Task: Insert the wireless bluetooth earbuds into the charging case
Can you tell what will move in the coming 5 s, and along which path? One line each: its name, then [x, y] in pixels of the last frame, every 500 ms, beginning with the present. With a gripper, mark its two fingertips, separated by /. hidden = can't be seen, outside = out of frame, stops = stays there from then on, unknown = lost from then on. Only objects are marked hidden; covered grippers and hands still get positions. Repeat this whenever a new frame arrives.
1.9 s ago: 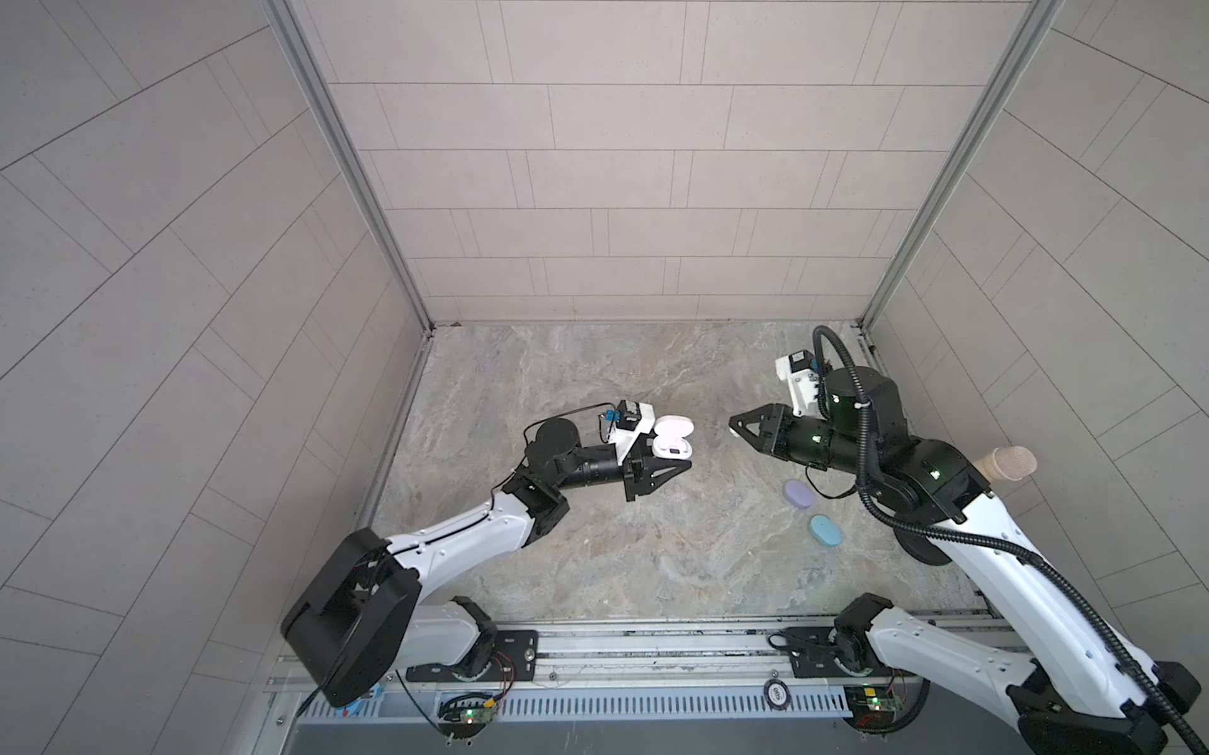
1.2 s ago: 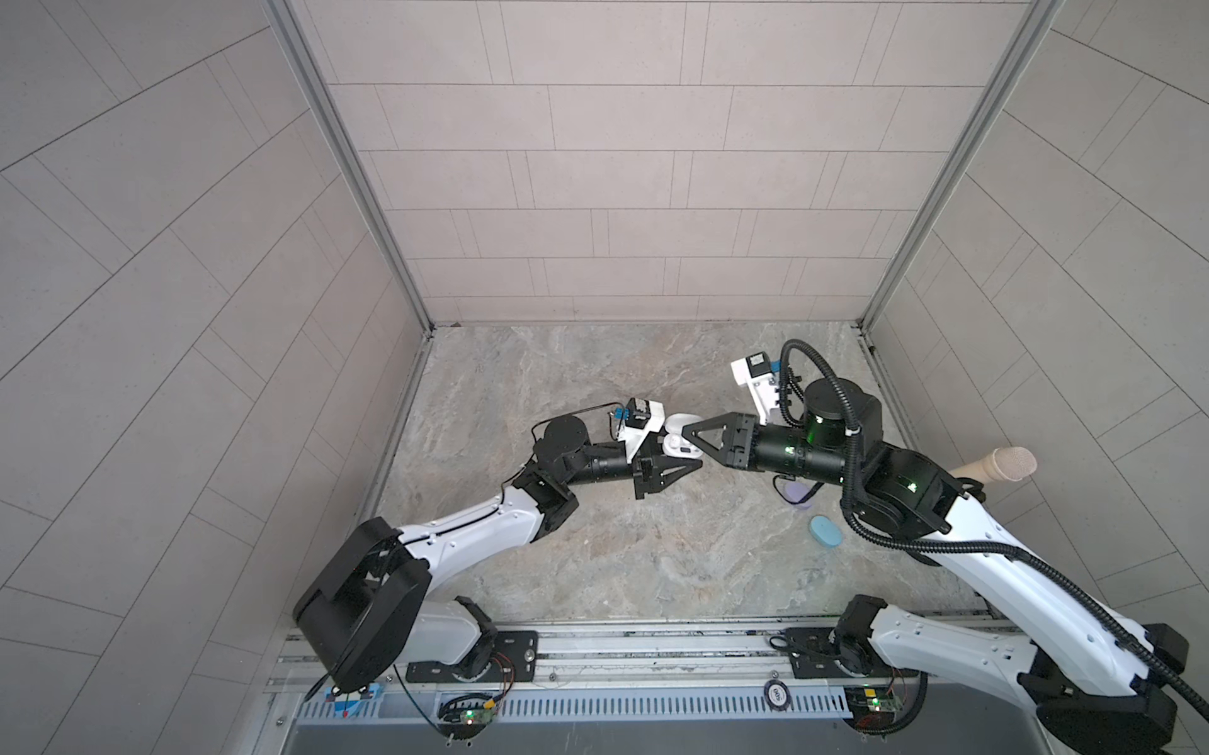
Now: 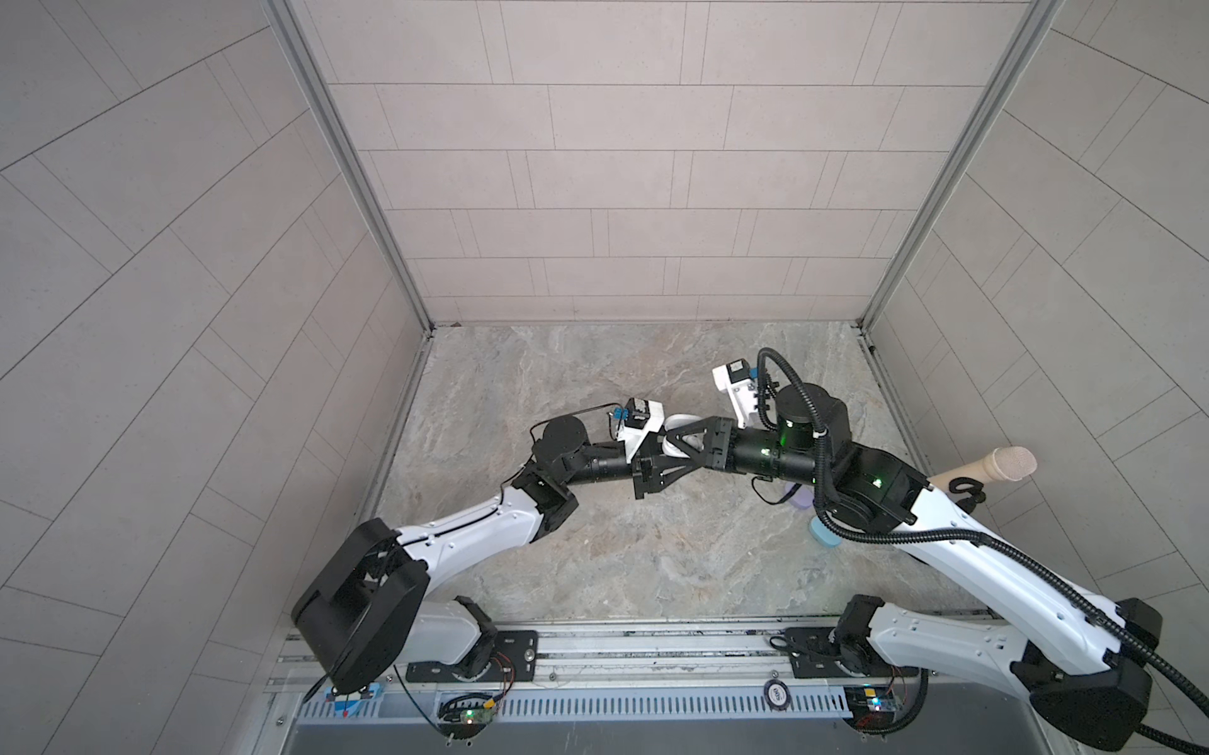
right gripper: [665, 436]/[665, 430] [667, 436]/[667, 430] [669, 438]/[669, 432] [667, 438]/[667, 432] [669, 441]/[669, 435] [671, 444]/[671, 438] [669, 444]/[669, 439] [663, 443]/[663, 437] [664, 447]/[664, 441] [675, 451]/[675, 445] [690, 429]/[690, 423]

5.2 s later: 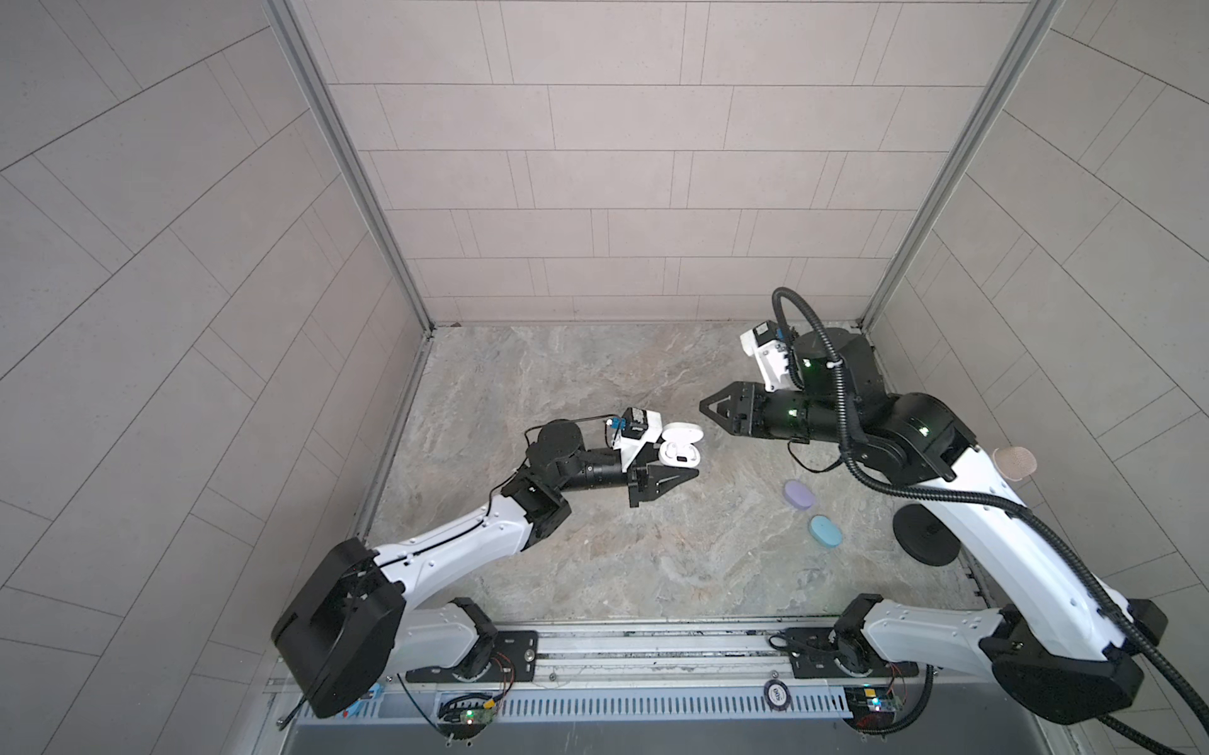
white charging case: [680, 445] [680, 449] [679, 455] [678, 461] [680, 468] [680, 472] [684, 473] [735, 483] hidden hidden [754, 512]
left gripper: [699, 472]/[693, 451] [699, 476]/[693, 453] [698, 476]/[692, 454] [699, 482]/[693, 459] [699, 489]/[693, 466] [699, 491]/[693, 469] [699, 497]/[688, 462] [678, 485]/[642, 463] [658, 478]/[615, 464] [650, 474]/[604, 460] [609, 459]/[560, 451]
right gripper: [699, 408]/[699, 402] [678, 423]/[678, 417] [675, 447]/[675, 441] [676, 454]/[680, 442] [678, 464]/[680, 445] [676, 474]/[680, 455] [680, 475]/[683, 458] [728, 488]/[732, 471] [737, 508]/[736, 490] [735, 519]/[734, 495] [746, 494]/[747, 469]

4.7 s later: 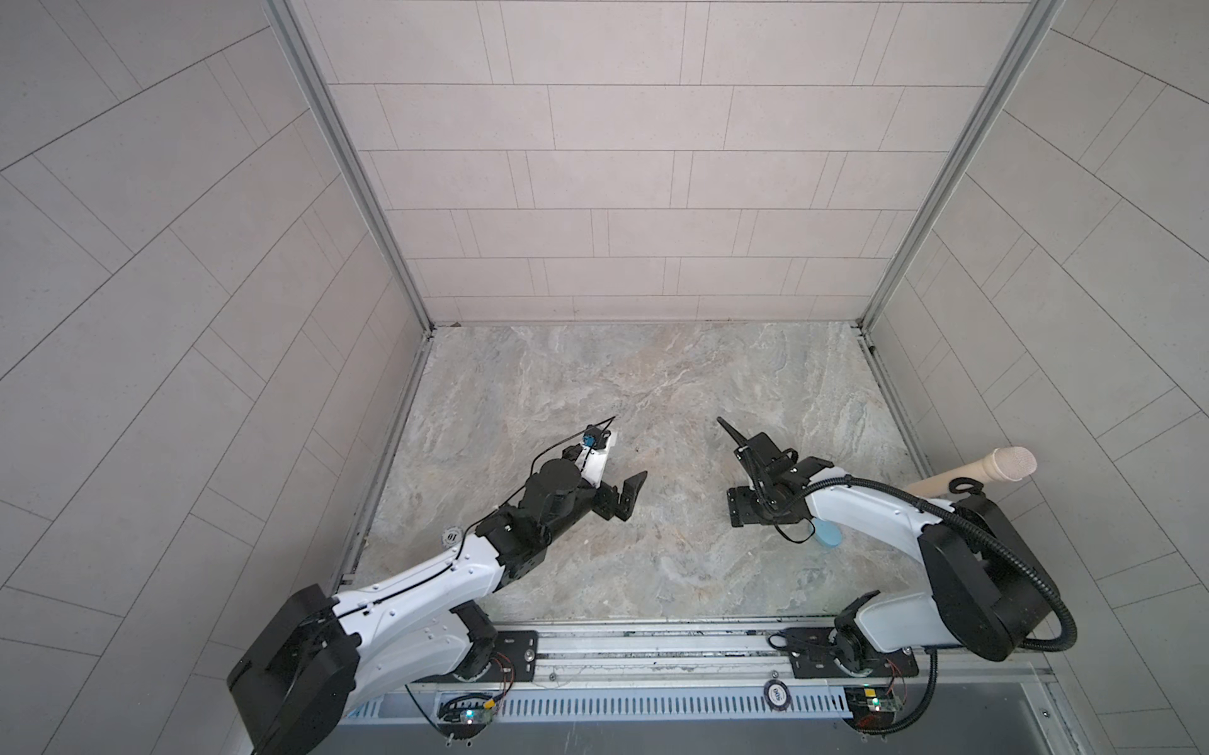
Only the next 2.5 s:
left gripper: [648, 472]/[601, 459] [589, 453]/[540, 447] [542, 438]/[489, 434] [532, 423]/[481, 421] [530, 414]/[479, 414] [529, 410]/[478, 410]
right gripper: [735, 523]/[733, 496] [752, 479]/[754, 455] [780, 449]/[843, 445] [778, 438]/[846, 442] stops

